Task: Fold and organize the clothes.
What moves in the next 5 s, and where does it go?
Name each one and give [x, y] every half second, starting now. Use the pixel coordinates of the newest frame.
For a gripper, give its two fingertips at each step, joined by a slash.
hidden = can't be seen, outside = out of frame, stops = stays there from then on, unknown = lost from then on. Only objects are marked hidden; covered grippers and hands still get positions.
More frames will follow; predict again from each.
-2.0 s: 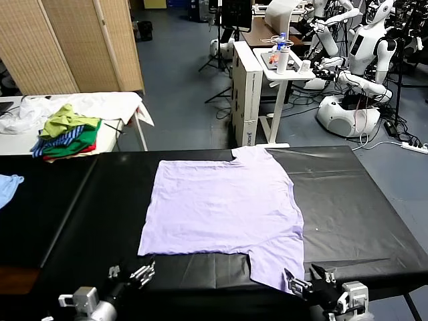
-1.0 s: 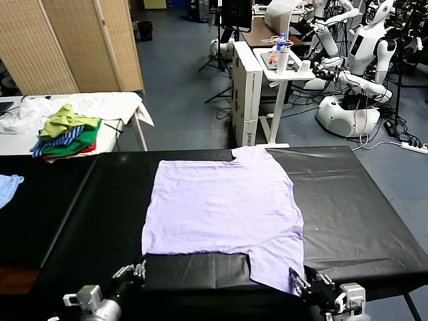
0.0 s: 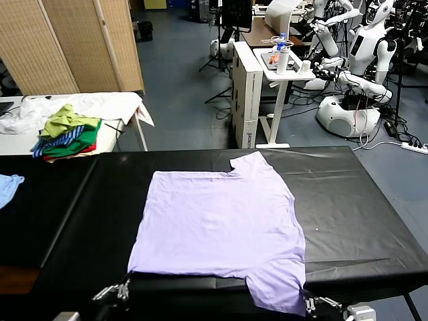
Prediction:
lavender T-shirt: [225, 229] [223, 219] [223, 209] [223, 207] [222, 207] [222, 207] [222, 207] [220, 213] [217, 220] [215, 224] [213, 229]
robot's left gripper: [131, 268]/[134, 268] [134, 242]/[137, 241] [142, 220]/[144, 220] [142, 216]/[144, 216] [131, 223]/[152, 222] [129, 232]/[154, 231] [132, 234]/[149, 232] [134, 242]/[137, 242] [126, 265]/[128, 265] [106, 269]/[136, 268] [112, 224]/[138, 221]
robot's right gripper: [297, 263]/[295, 264] [297, 223]/[295, 223] [289, 208]/[287, 208] [285, 209]/[282, 210] [301, 219]/[276, 224] [304, 236]/[280, 240] [292, 239]/[289, 240] [297, 251]/[294, 251] [298, 263]/[291, 266] [306, 245]/[278, 254] [303, 190]/[279, 195]

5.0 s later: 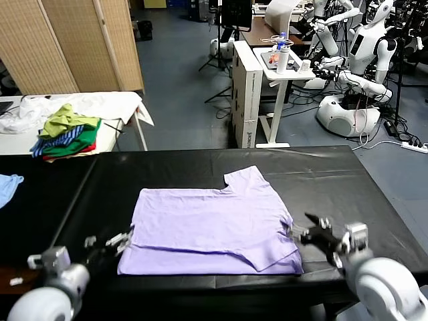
lavender T-shirt: [213, 229] [213, 229] [213, 229] [213, 229] [213, 229] [213, 229] [212, 231] [211, 237] [213, 244] stops
robot's left gripper: [112, 224]/[138, 221] [125, 188]/[147, 184] [134, 186]/[155, 183] [135, 190]/[153, 188] [144, 192]/[151, 191] [147, 191]/[149, 190] [138, 191]/[140, 191] [138, 206]/[140, 206] [132, 224]/[135, 224] [130, 236]/[133, 237] [119, 234]/[139, 236]
robot's right gripper: [303, 190]/[279, 195] [289, 175]/[267, 178] [276, 171]/[256, 174] [271, 175]/[256, 178] [265, 177]/[259, 178] [264, 172]/[262, 173] [276, 175]/[274, 175] [284, 203]/[281, 204] [284, 220]/[282, 221] [283, 229]/[281, 230] [295, 218]/[270, 228]

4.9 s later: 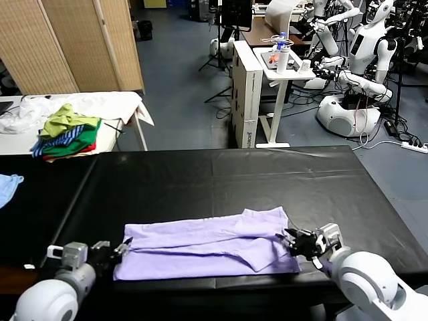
lavender T-shirt: [211, 246] [211, 246] [211, 246] [211, 245] [211, 243] [211, 243] [211, 243] [210, 243] [196, 242] [179, 241] [181, 240]
robot's left gripper: [123, 235]/[136, 237] [116, 222]/[142, 220] [122, 227]/[147, 224] [130, 226]/[139, 225] [135, 219]/[138, 219] [116, 225]/[141, 221] [114, 237]/[139, 231] [126, 240]/[138, 236] [123, 234]/[127, 233] [76, 222]/[81, 222] [122, 224]/[125, 224]
robot's right gripper: [289, 223]/[270, 232] [301, 204]/[277, 207] [295, 206]/[273, 207] [285, 208]/[281, 208] [286, 206]/[275, 207] [304, 207]/[279, 209] [312, 209]/[286, 211] [312, 207]/[286, 210] [313, 205]/[286, 208] [312, 209]/[285, 211] [313, 214]/[286, 215]

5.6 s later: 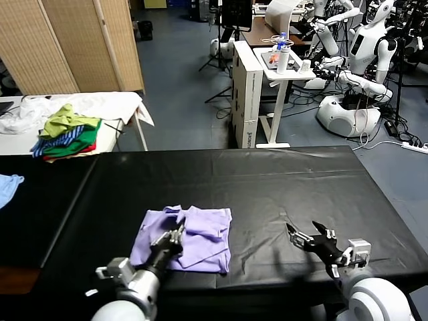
lavender T-shirt: [185, 240] [187, 241] [188, 241] [189, 241] [189, 241] [189, 241] [190, 241] [190, 241] [184, 240] [152, 234] [120, 228]
robot's left gripper: [183, 217]/[186, 217] [199, 219]/[203, 218] [208, 220]/[211, 219] [216, 224]/[226, 223] [193, 217]/[219, 217] [153, 210]/[181, 211] [145, 211]/[172, 212] [139, 218]/[164, 215] [140, 231]/[162, 225] [153, 228]/[156, 227] [108, 212]/[111, 212]
robot's right gripper: [313, 220]/[286, 221] [312, 222]/[286, 224] [313, 224]/[287, 225] [308, 223]/[282, 225] [270, 211]/[247, 220] [230, 206]/[208, 219] [241, 212]/[218, 221] [259, 204]/[235, 212] [268, 202]/[243, 211] [268, 202]/[243, 210] [271, 203]/[246, 211]

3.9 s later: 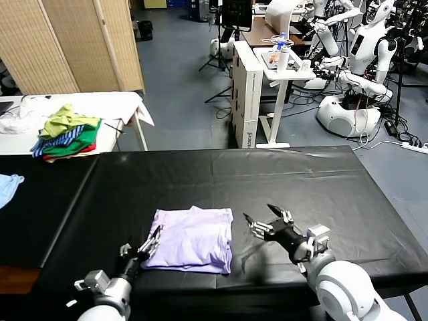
lavender T-shirt: [191, 241] [159, 235] [126, 229] [112, 223] [119, 223] [139, 230] [160, 237] [179, 237] [190, 234] stops
robot's left gripper: [140, 230]/[162, 225] [152, 229]/[159, 227] [122, 216]/[125, 216] [61, 188]/[65, 189] [156, 212]/[159, 212] [191, 224]/[216, 224] [170, 213]/[197, 213] [160, 213]/[187, 212] [154, 215]/[182, 214] [137, 219]/[166, 217] [122, 241]/[153, 240]
robot's right gripper: [268, 203]/[242, 211] [268, 202]/[243, 210] [272, 203]/[247, 210] [270, 207]/[245, 214] [269, 210]/[244, 218] [254, 223]/[230, 230] [228, 237]/[206, 240] [212, 234]/[210, 234] [237, 224]/[226, 227] [264, 201]/[240, 213] [289, 201]/[261, 212]

